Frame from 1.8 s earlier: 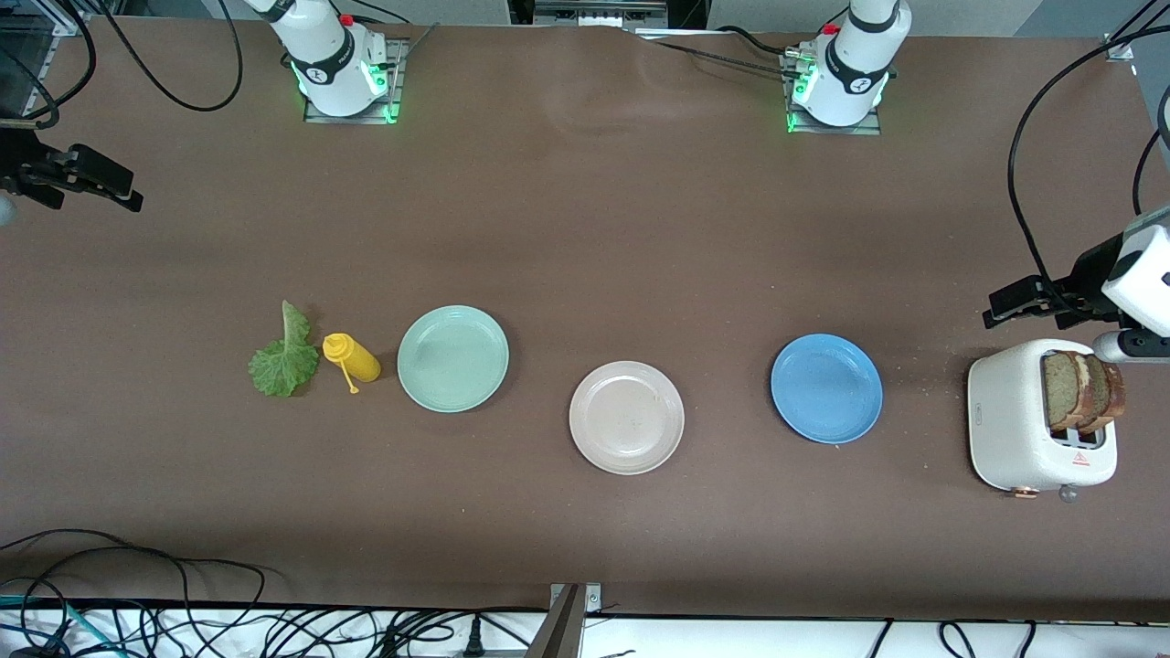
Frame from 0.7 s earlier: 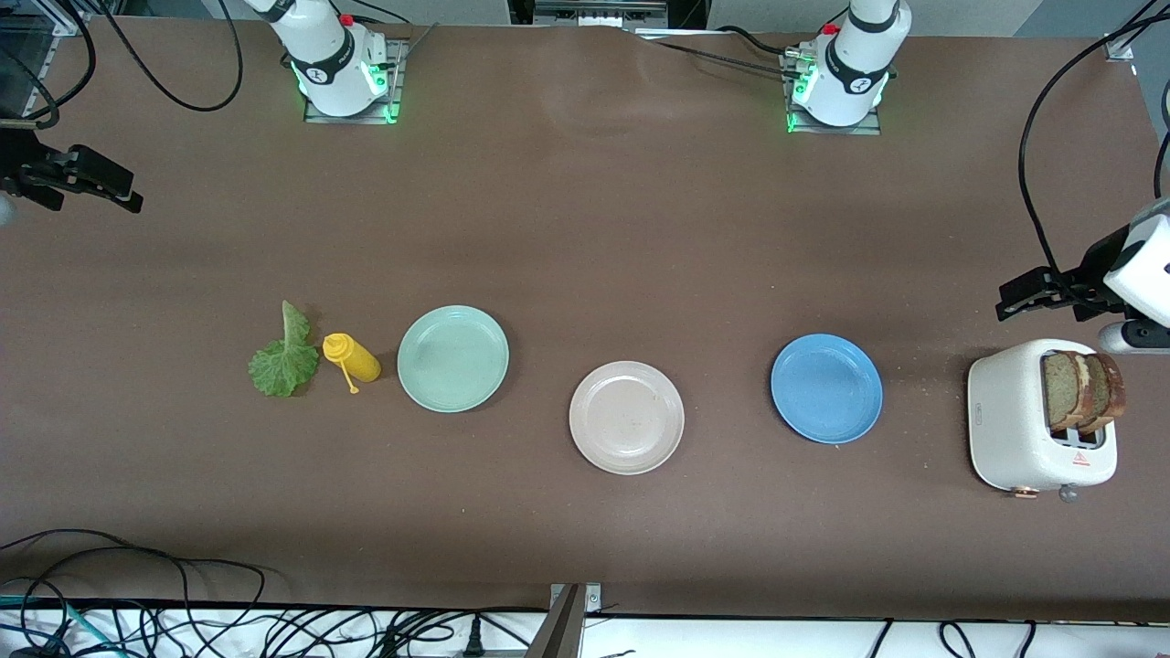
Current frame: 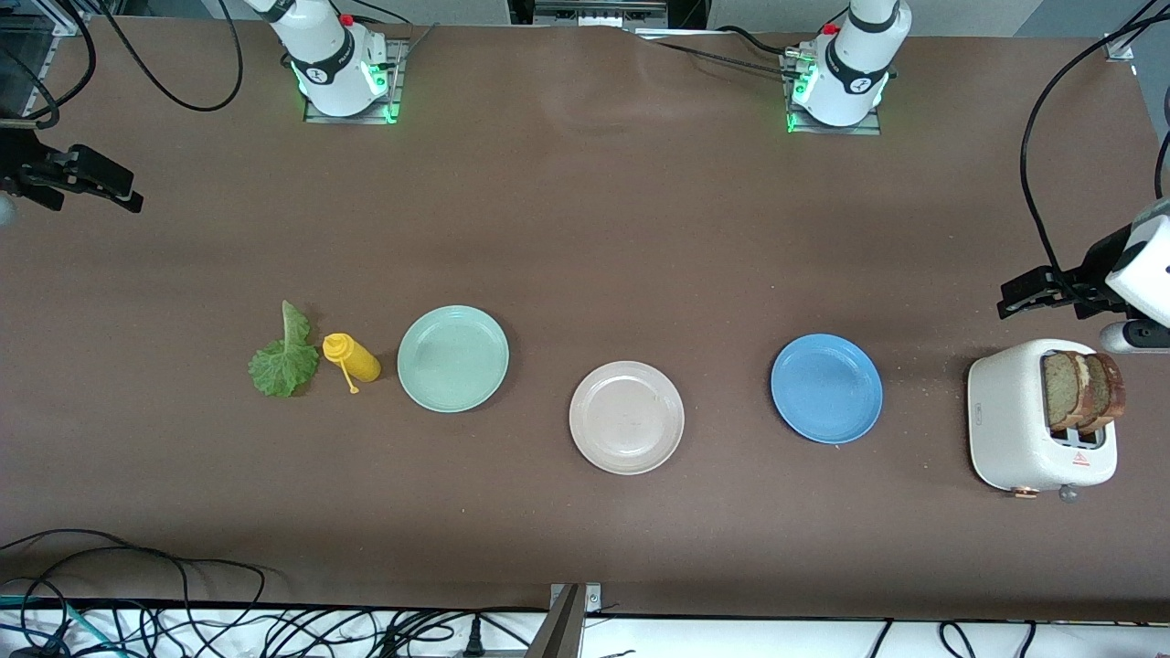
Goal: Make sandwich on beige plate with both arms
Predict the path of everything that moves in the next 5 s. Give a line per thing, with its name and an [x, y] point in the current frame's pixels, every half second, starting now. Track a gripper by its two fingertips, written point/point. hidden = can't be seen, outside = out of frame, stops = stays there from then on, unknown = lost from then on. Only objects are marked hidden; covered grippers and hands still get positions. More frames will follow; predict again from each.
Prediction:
robot's left gripper: [1003, 311]/[1073, 311] [1003, 310]/[1073, 310] [1002, 309]/[1072, 309] [1000, 309]/[1069, 309] [999, 309]/[1069, 308] [999, 309]/[1069, 308] [999, 309]/[1069, 308] [999, 309]/[1069, 308] [1014, 309]/[1083, 308] [1068, 334]/[1138, 339] [1059, 381]/[1129, 390]

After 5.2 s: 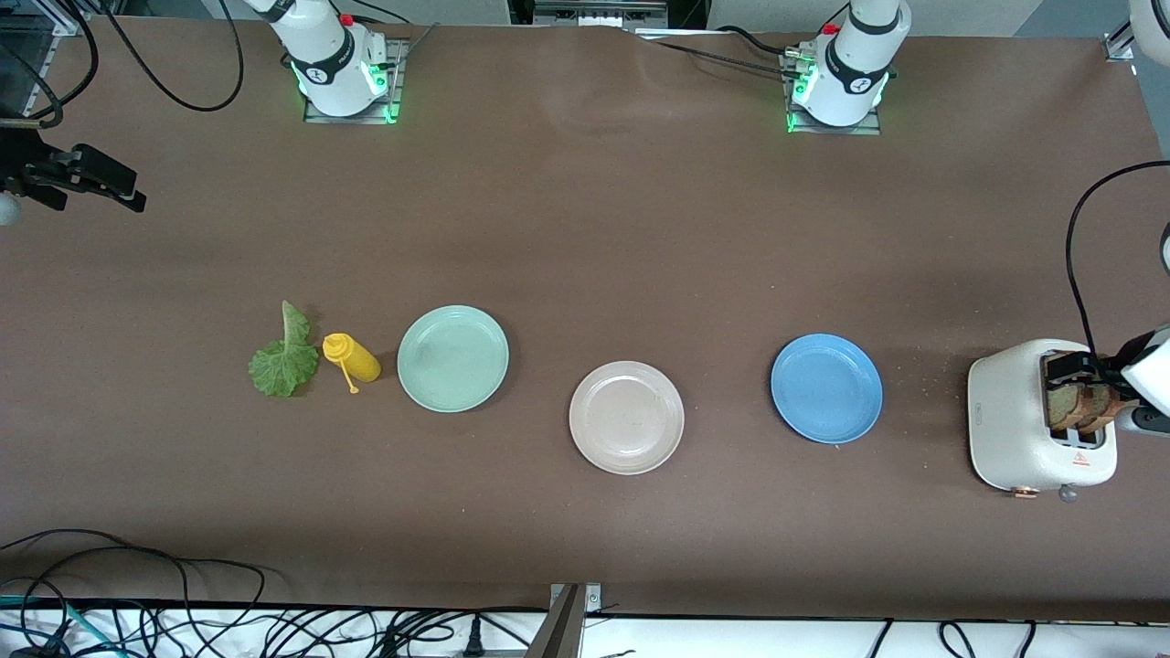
bread slice: [1068, 391] [1068, 391] [1068, 391] [1092, 389] [1080, 376] [922, 359] [738, 367] [637, 401] [621, 407] stops
robot's left gripper: [1051, 384]/[1118, 394] [1038, 387]/[1094, 396] [1069, 390]/[1079, 392] [1110, 394]/[1120, 396] [1131, 358]/[1138, 359] [944, 357]/[949, 356] [743, 369]/[747, 368] [654, 397]/[657, 395] [636, 402]/[639, 400] [635, 403]/[640, 399] [637, 413]/[659, 397]
robot's right gripper: [66, 203]/[138, 205] [66, 203]/[138, 205] [72, 204]/[146, 204] [70, 203]/[145, 203] [70, 203]/[143, 204] [81, 206]/[151, 205] [85, 207]/[154, 205] [94, 207]/[162, 205] [124, 224]/[188, 223] [166, 272]/[225, 273] [213, 295]/[266, 296]

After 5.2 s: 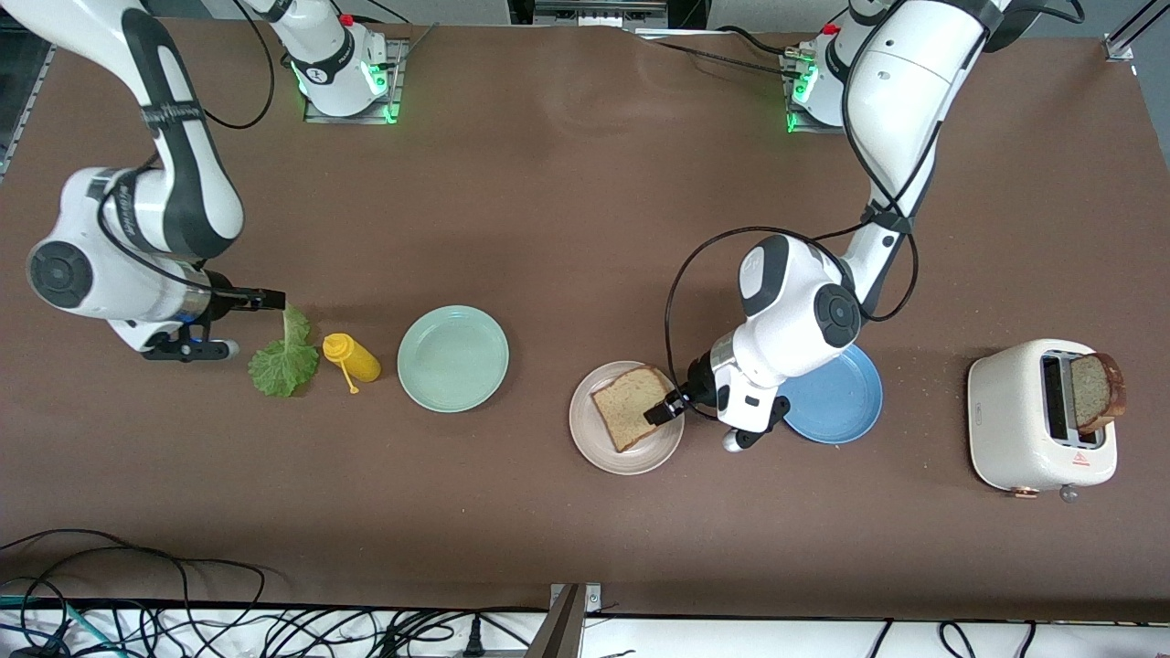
green lettuce leaf: [285, 358] [285, 358] [282, 360] [263, 354] [250, 348] [317, 345] [425, 360] [528, 375] [580, 385] [603, 378] [610, 382]
robot's left gripper: [648, 416]/[673, 398] [685, 416]/[715, 397] [793, 407]/[839, 389] [929, 351]/[995, 344] [962, 312]/[1032, 308] stops
robot's right gripper: [229, 304]/[280, 304] [267, 322]/[309, 321] [290, 325]/[298, 325] [280, 322]/[284, 322] [250, 305]/[254, 305] [321, 292]/[324, 293] [448, 327]/[451, 328] [568, 354]/[570, 356] [617, 379]/[618, 382] [638, 365]/[643, 375] [613, 344]/[634, 382]

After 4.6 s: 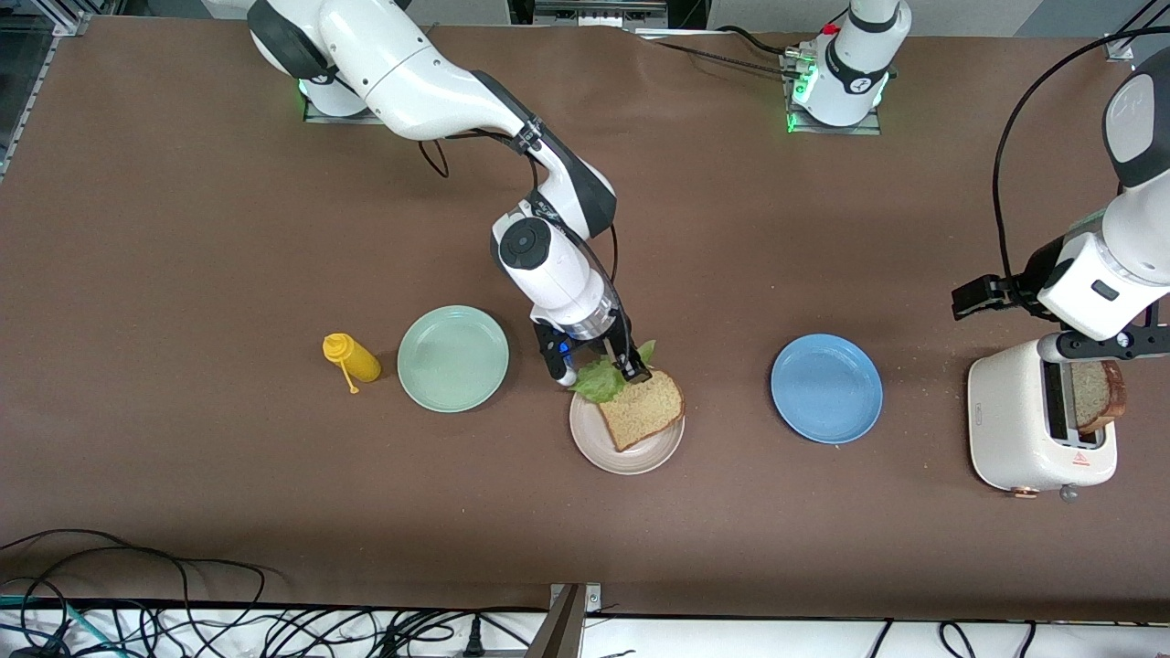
yellow mustard bottle: [351, 358] [351, 358] [351, 358] [351, 358] [351, 358] [351, 358] [351, 358] [351, 358] [356, 354] [368, 347] [381, 342]
robot's left gripper: [957, 312]/[1026, 307] [957, 312]/[1026, 308] [985, 312]/[1054, 311] [1074, 332]/[1149, 338] [1097, 381]/outside [1091, 401]/[1163, 409] [1091, 402]/[1160, 409] [1088, 404]/[1137, 410] [1104, 407]/[1113, 408] [1116, 409]/[1123, 409] [1147, 388]/[1155, 389]
robot's right gripper: [637, 361]/[645, 379] [602, 342]/[626, 384] [513, 325]/[556, 356] [412, 310]/[468, 324] [285, 304]/[344, 299] [242, 312]/[283, 285] [263, 336]/[280, 293] [319, 371]/[328, 324] [352, 374]/[356, 326] [366, 362]/[368, 338] [367, 360]/[368, 347]

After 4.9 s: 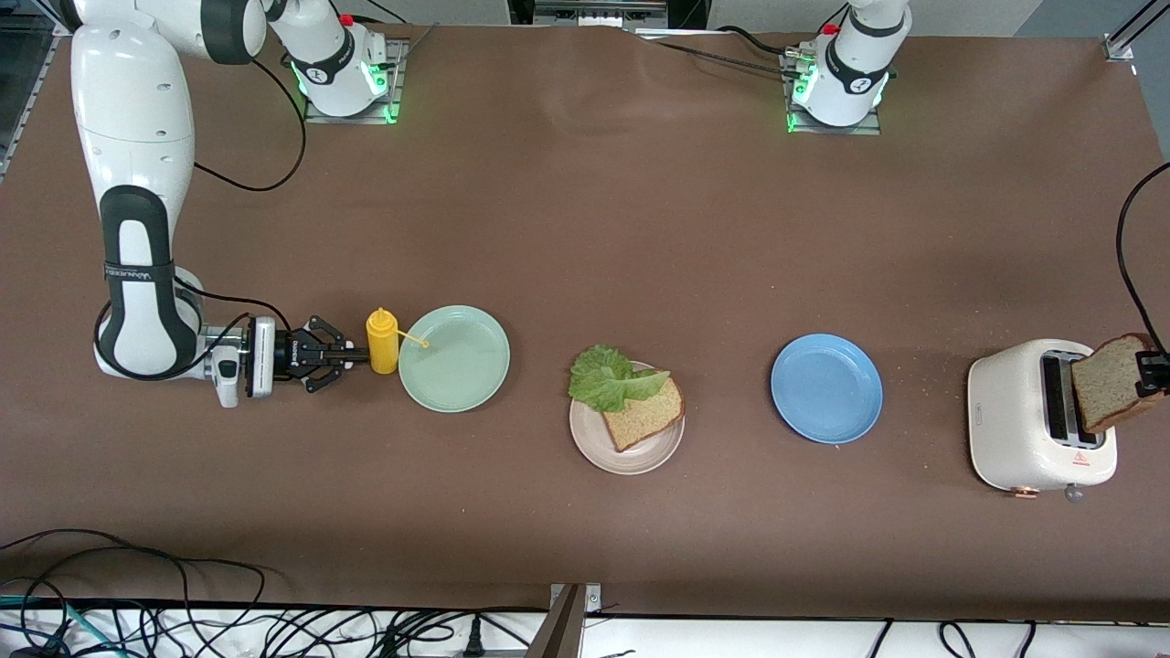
bread slice: [1113, 384] [1131, 368] [1130, 356] [1120, 340] [1110, 334] [1104, 331] [1098, 329] [1064, 331] [1052, 331] [953, 327] [854, 324]
yellow mustard bottle: [382, 342] [376, 343] [375, 344] [376, 342] [375, 352] [416, 363] [471, 372] [508, 347] [525, 351] [470, 375] [415, 399]
robot's left gripper: [1142, 390]/[1150, 391] [1165, 374]/outside [1165, 363]/outside [1158, 346]/[1166, 347] [1139, 340]/[1147, 340] [1135, 338]/[1143, 339] [1128, 337]/[1135, 337] [1098, 339]/[1104, 339] [1092, 340]/[1098, 339] [1053, 339]/[1059, 339] [884, 336]/[889, 335]
robot's right gripper: [367, 358]/[367, 350] [364, 372]/[365, 331] [376, 367]/[375, 318] [386, 357]/[384, 325] [387, 350]/[387, 342] [394, 363]/[395, 360] [462, 359]/[464, 357] [511, 354]/[512, 351] [522, 358]/[522, 356] [479, 378]/[480, 376] [410, 391]/[411, 388]

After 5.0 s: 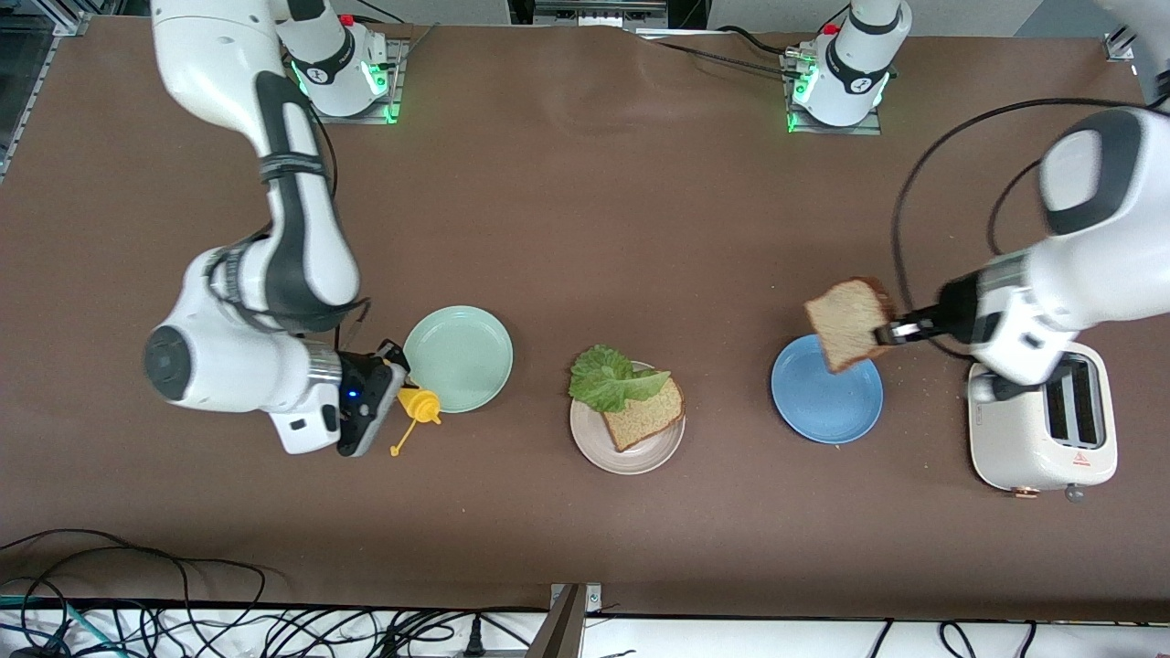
bread slice: [850, 324] [727, 353] [629, 385] [620, 398] [624, 399] [629, 399] stops
yellow mustard bottle: [413, 400] [368, 372] [339, 352] stops
robot's left gripper: [876, 336]/[881, 334] [719, 360]/[724, 358] [647, 392]/[651, 390] [642, 407]/[645, 404] [632, 402]/[638, 399] [640, 421]/[662, 405] [653, 430]/[680, 409] [722, 440]/[757, 413] [870, 436]/[915, 406] [945, 414]/[995, 387] [940, 413]/[991, 386]
robot's right gripper: [410, 390]/[411, 387] [357, 358]/[357, 356] [348, 348]/[347, 345] [356, 350]/[356, 347] [356, 363]/[350, 333] [319, 358]/[308, 310] [286, 353]/[274, 303] [265, 357]/[251, 306] [215, 357]/[222, 307] [184, 321]/[223, 283] [175, 273]/[238, 260]

